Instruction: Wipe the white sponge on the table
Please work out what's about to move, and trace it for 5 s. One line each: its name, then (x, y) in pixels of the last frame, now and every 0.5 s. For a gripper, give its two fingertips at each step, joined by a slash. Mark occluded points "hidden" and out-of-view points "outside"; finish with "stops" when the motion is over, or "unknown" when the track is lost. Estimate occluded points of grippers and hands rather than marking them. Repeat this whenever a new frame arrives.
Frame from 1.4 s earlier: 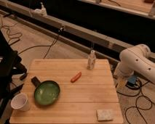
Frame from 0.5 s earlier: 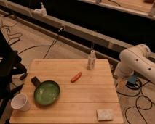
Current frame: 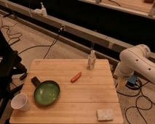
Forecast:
robot's right gripper: (118, 87)/(115, 73) (118, 87)/(115, 73) (118, 87)/(115, 73) (116, 91)/(112, 77) (112, 99)/(107, 84) (114, 111)/(108, 95) (114, 111)/(108, 95) (113, 114)/(106, 98) (111, 120)/(104, 103) (111, 123)/(104, 106) (109, 122)/(103, 106)

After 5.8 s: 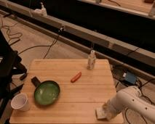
white sponge: (104, 113) (102, 113) (100, 114) (103, 110) (98, 107) (94, 111) (97, 111) (103, 106) (94, 111) (101, 115) (104, 107)
robot's right gripper: (105, 112)/(105, 111) (101, 111)/(101, 110) (101, 112)/(100, 111) (105, 109)/(104, 108) (100, 104)/(99, 103) (91, 109)/(91, 108) (102, 113)/(102, 112) (103, 105)/(103, 104) (93, 108)/(92, 107) (101, 115)/(100, 114) (106, 105)/(105, 104)

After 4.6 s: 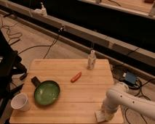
white sponge: (103, 115) (104, 104) (101, 111) (97, 115) (97, 111) (96, 107) (99, 107) (108, 107) (102, 99) (101, 107) (101, 112)
robot's right gripper: (103, 114)/(103, 113) (104, 103)/(104, 102) (93, 106)/(93, 105) (101, 115)/(100, 114) (111, 105)/(110, 104) (102, 99)/(101, 98) (97, 107)/(96, 106) (108, 105)/(107, 104) (102, 98)/(101, 97) (95, 106)/(94, 105) (106, 108)/(106, 107)

